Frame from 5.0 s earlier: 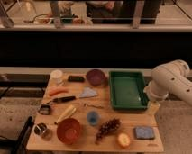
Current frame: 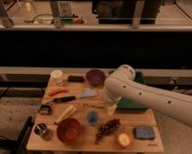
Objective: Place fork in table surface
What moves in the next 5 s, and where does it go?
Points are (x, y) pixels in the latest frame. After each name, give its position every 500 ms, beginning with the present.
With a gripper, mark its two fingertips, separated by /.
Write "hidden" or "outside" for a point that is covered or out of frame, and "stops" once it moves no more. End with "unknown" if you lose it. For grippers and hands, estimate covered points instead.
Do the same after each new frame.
robot's right gripper: (109, 114)/(100, 93) (102, 110)/(93, 91) (100, 112)/(91, 92) (97, 110)/(88, 91) (95, 109)/(87, 90) (93, 108)/(84, 89) (92, 106)/(82, 88) (90, 105)/(80, 88) (90, 105)/(81, 88) (89, 106)/(81, 89) (88, 107)/(82, 91)

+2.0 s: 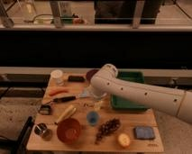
robot's right gripper: (95, 109)/(87, 90) (93, 108)/(84, 89) (92, 106)/(82, 88) (90, 105)/(80, 88) (90, 105)/(81, 88) (89, 106)/(81, 89) (88, 107)/(82, 91) (87, 111)/(82, 94) (88, 112)/(83, 95) (91, 111)/(87, 94) (91, 110)/(87, 97)

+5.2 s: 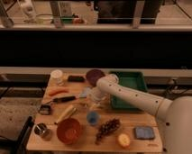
robot's right gripper: (91, 110)/(87, 97) (90, 109)/(86, 96) (91, 109)/(87, 96) (91, 109)/(87, 97) (90, 108)/(88, 98) (91, 109)/(88, 99) (90, 110)/(87, 99) (90, 110)/(87, 99) (90, 105)/(89, 103) (90, 105)/(90, 104) (90, 103)/(90, 102)

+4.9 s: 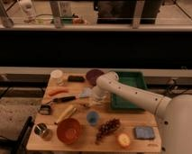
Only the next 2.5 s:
metal fork: (92, 105) (91, 102) (91, 100) (91, 99) stops
robot's right gripper: (90, 103)/(90, 102) (90, 101)/(90, 100) (89, 100)/(89, 99) (89, 99)/(89, 98) stops

